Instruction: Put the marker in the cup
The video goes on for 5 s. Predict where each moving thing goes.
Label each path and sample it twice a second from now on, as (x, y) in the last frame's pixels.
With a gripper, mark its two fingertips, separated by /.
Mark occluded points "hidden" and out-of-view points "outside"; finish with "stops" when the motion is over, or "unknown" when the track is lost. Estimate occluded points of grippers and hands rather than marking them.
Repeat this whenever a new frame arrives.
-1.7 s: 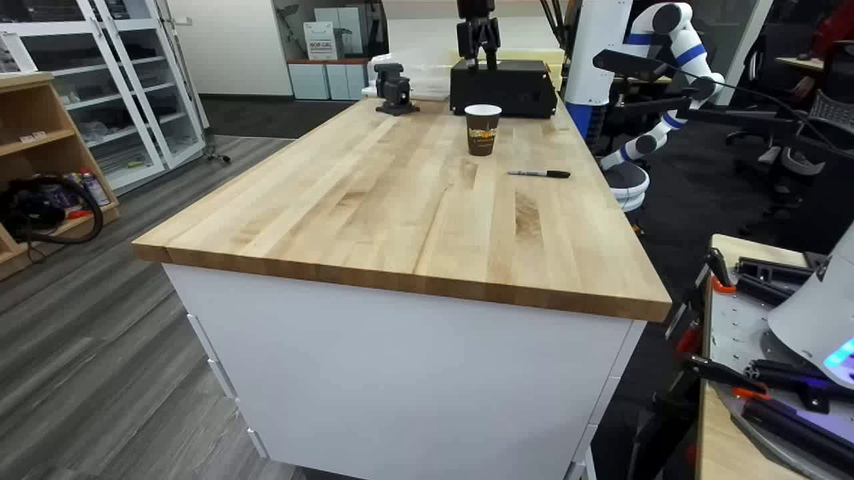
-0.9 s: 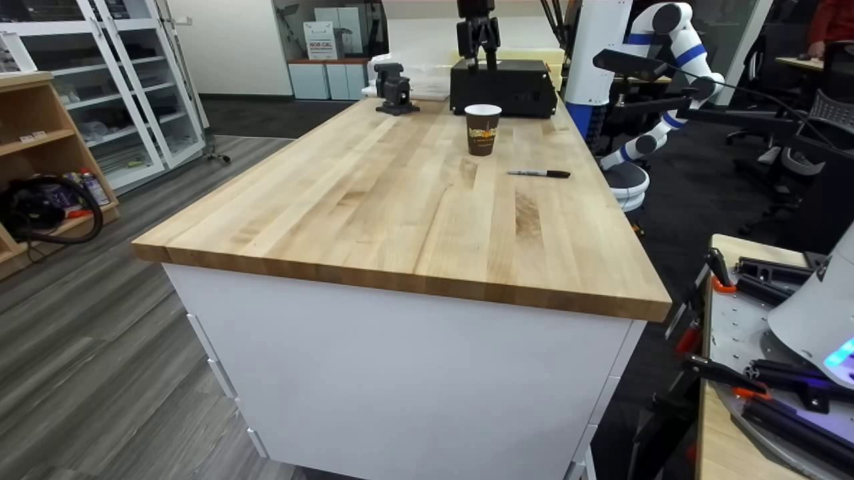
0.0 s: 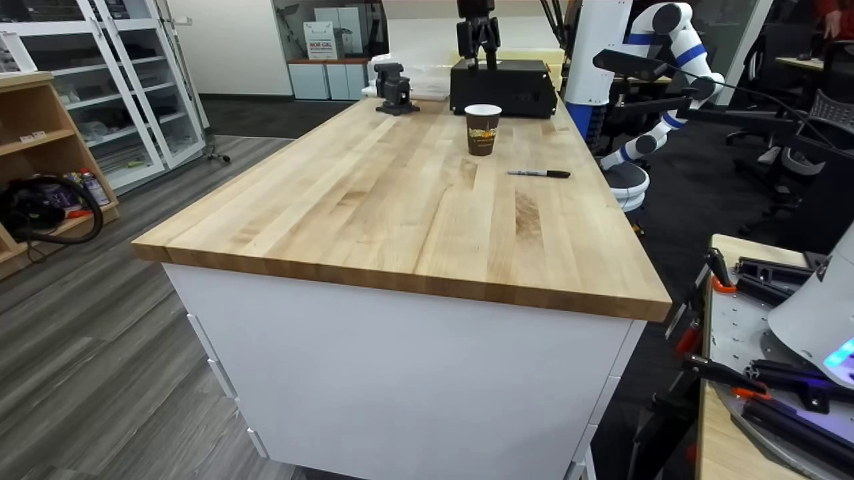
grey marker with black cap: (539, 173) (539, 173) (539, 173) (539, 173) (539, 173) (539, 173) (539, 173) (539, 173) (539, 173) (547, 177) (571, 165)
gripper: (492, 71)/(476, 78) (484, 70)/(467, 78) (496, 75)/(480, 83) (523, 90)/(507, 95) (546, 119)/(530, 126) (539, 134)/(529, 140) (546, 159)/(540, 167) (550, 170)/(548, 179) (546, 173)/(546, 178) (550, 176)/(550, 178) (583, 168)/(583, 169)

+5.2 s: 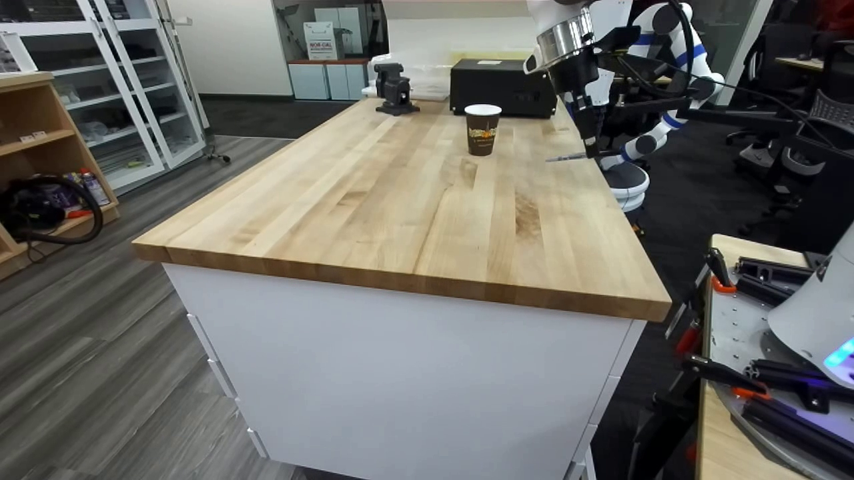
grey marker with black cap: (583, 156) (571, 125) (555, 100) (539, 92) (524, 88) (518, 87) (513, 86) (510, 86) (496, 85) (462, 69) (440, 53)
gripper: (593, 156)/(593, 157) (582, 126)/(581, 127) (564, 101)/(563, 102) (549, 95)/(547, 95) (534, 92)/(533, 91) (521, 87)/(519, 87) (519, 87)/(516, 87) (519, 88)/(516, 88) (510, 90)/(507, 90) (469, 73)/(467, 74) (446, 55)/(444, 56)

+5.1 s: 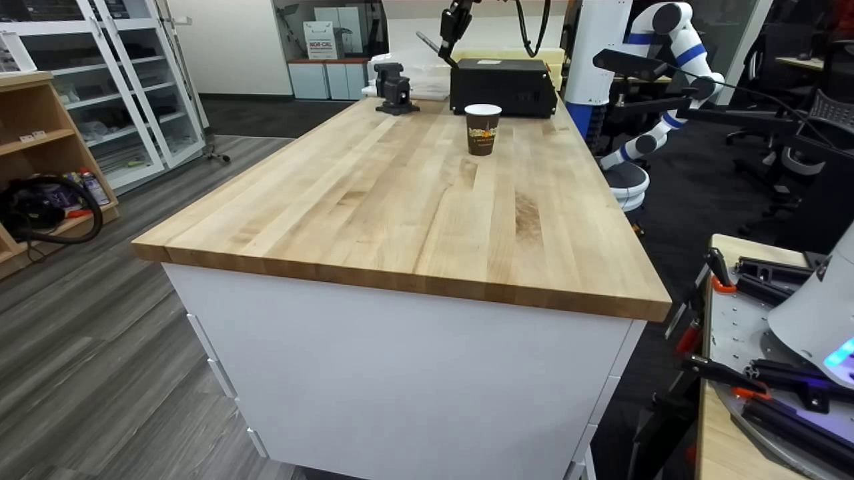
grey marker with black cap: (438, 51) (450, 76) (471, 91) (498, 107) (518, 105) (522, 91) (509, 85) (497, 79) (486, 76) (477, 74) (466, 85)
gripper: (445, 58)/(443, 58) (456, 83)/(454, 83) (477, 98)/(475, 99) (507, 119)/(506, 120) (529, 111)/(528, 111) (530, 96)/(529, 98) (519, 99)/(518, 100) (502, 87)/(501, 88) (492, 78)/(491, 80) (486, 79)/(484, 81) (475, 82)/(472, 85)

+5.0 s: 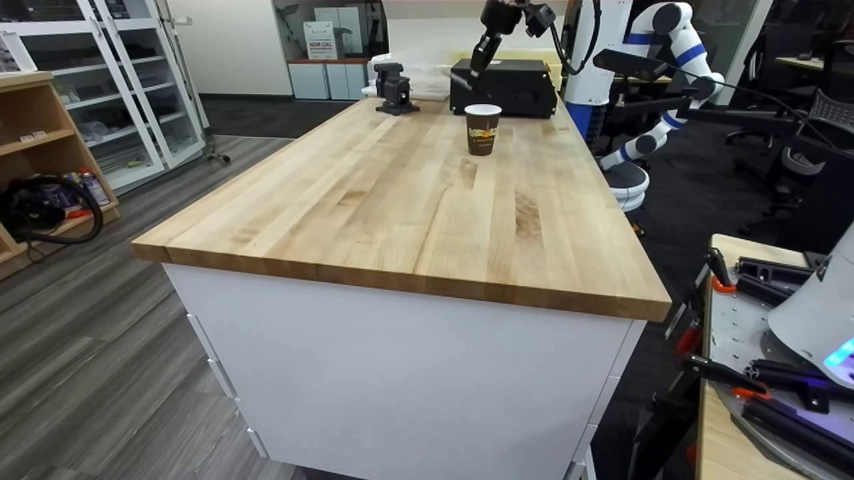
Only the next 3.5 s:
grey marker with black cap: (466, 85) (455, 123) (442, 140) stops
brown paper cup: (482, 129) (467, 126) (452, 129) stops
gripper: (475, 82)/(472, 85) (478, 76)/(470, 84) (482, 69)/(471, 80) (488, 88)/(479, 97) (518, 102)/(510, 107) (528, 100)/(522, 105) stops

